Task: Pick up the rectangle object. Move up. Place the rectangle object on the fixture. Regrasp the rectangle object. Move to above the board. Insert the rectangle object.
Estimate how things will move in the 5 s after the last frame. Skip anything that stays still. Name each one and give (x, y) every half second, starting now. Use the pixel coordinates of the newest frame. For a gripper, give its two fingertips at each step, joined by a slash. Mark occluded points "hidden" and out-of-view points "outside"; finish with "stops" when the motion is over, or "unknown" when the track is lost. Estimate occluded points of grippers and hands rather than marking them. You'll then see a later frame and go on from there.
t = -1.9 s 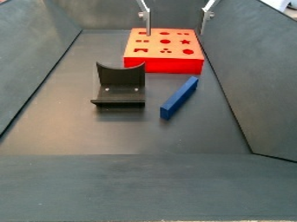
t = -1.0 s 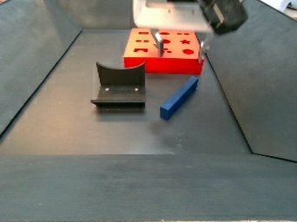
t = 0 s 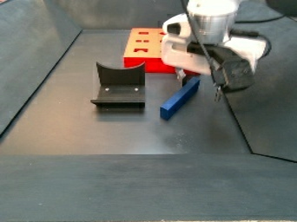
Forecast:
blue rectangular bar: (181, 98) (181, 98) (181, 98) (187, 103) (193, 105) (193, 102) (193, 97) (195, 83) (199, 68) (204, 46) (205, 32)
gripper: (184, 90)/(215, 99) (187, 90)/(216, 99) (189, 89)/(218, 100) (197, 92)/(210, 97) (198, 92)/(211, 97) (197, 91)/(210, 96) (198, 83)/(211, 88) (200, 71)/(214, 76) (203, 55)/(218, 60) (208, 35)/(225, 40) (202, 24)/(220, 28)

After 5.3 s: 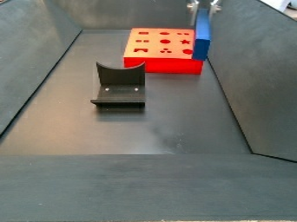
blue rectangular bar: (202, 32) (184, 30) (167, 29) (153, 32) (141, 35) (131, 35) (125, 41) (123, 60) (122, 69) stops
gripper: (191, 24)/(209, 26) (172, 22)/(190, 23) (156, 20)/(174, 21) (143, 17)/(160, 18) (132, 15)/(149, 16) (122, 13)/(139, 13) (115, 12)/(131, 12) (115, 38)/(131, 38) (115, 44)/(130, 44) (109, 44)/(136, 44) (101, 26)/(137, 26)

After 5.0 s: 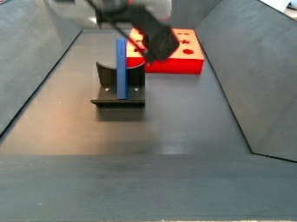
gripper: (101, 26)/(137, 26) outside outside outside outside outside outside outside outside (102, 29)/(138, 27) (104, 53)/(138, 51)

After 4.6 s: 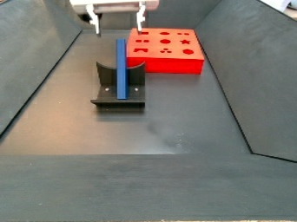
blue rectangular bar: (122, 69) (122, 69) (120, 65) (119, 46) (116, 22) (113, 1) hidden hidden hidden hidden hidden
gripper: (102, 34)/(138, 32) (105, 56)/(138, 54) (114, 61)/(129, 60) (111, 42)/(128, 41) (107, 14)/(126, 13) outside outside outside outside outside outside

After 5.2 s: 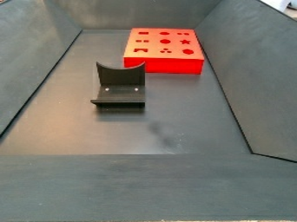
blue rectangular bar: hidden hidden (159, 0) (158, 0) (154, 0) (144, 0) (142, 0) (139, 0) (142, 0) stops

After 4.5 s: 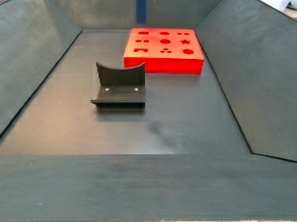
blue rectangular bar: (141, 0) (142, 1) (142, 2) (143, 4) (144, 6) (144, 7) (143, 7) (142, 8) (142, 8) stops
gripper: outside outside outside outside outside outside/(148, 1) outside/(145, 0) stops

